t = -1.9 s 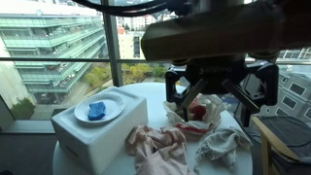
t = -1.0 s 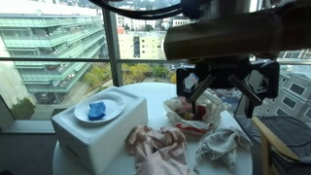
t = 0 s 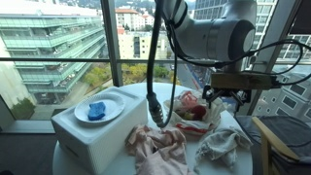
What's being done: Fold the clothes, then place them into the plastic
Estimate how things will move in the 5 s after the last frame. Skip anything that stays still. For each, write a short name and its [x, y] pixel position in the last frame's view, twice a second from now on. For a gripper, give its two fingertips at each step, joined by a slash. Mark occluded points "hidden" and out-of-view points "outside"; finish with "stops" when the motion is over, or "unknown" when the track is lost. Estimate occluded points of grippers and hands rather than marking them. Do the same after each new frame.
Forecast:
grey cloth: [223, 148] [223, 148] [223, 148] [224, 149] [228, 153] [239, 125] [220, 94] [186, 97] [168, 114] [160, 137] [156, 143]
gripper: [237, 111]/[212, 109] [229, 130]/[208, 126] [229, 141]/[209, 136] [225, 144]/[214, 141] [235, 144]/[232, 144] [248, 109]/[246, 109] [231, 74]/[229, 74] [188, 70]/[186, 70] [174, 96]/[172, 96] [164, 122]/[162, 123] [169, 133]/[164, 134]

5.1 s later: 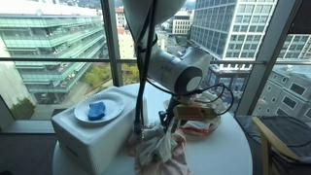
gripper: [172, 132]/[166, 132] [207, 118]/[187, 120] [208, 116]/[186, 118] [189, 142]/[168, 140] [184, 168]/[163, 169] outside outside outside [175, 154]/[174, 154] [145, 149]/[145, 149] [148, 143]/[147, 143]

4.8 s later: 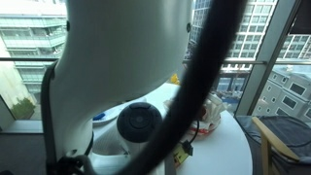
grey cloth: hidden hidden hidden hidden hidden hidden hidden hidden [155, 143] [157, 143] [160, 137]
pink garment: hidden hidden [158, 151] hidden hidden hidden [159, 152] [159, 152] [159, 152] [161, 152] [167, 151]
gripper: [143, 150]/[142, 151] [151, 136]/[150, 137] [151, 143]/[144, 148] [160, 143]/[145, 157] [170, 146]/[158, 167] [170, 132]/[166, 154] [150, 142]/[149, 165] [146, 137]/[147, 158] [145, 150]/[146, 171] [147, 153]/[148, 166] [154, 161]/[153, 168]

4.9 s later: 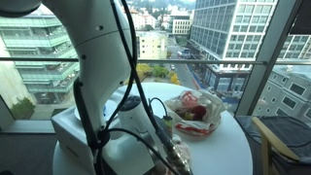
grey cloth: [158, 141] [165, 125] [171, 109] [176, 89] [179, 67] [185, 79] hidden hidden hidden hidden hidden
pink garment: [164, 152] [177, 146] [190, 140] [199, 125] [197, 101] [193, 103] [192, 108] [192, 111] hidden hidden hidden
gripper: [151, 158]/[151, 167] [167, 165]/[165, 172] [182, 149]/[179, 156] [193, 116]/[188, 122] [194, 87]/[189, 92] [188, 86]/[184, 90] [192, 94]/[188, 97] [189, 102]/[186, 105] [191, 108]/[187, 112] [189, 99]/[181, 110] [192, 97]/[183, 110]

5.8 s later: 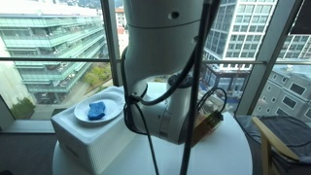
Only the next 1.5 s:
gripper: [189, 126]/[176, 138] [181, 131]/[161, 141] [163, 128]/[140, 137] [171, 117]/[148, 127]

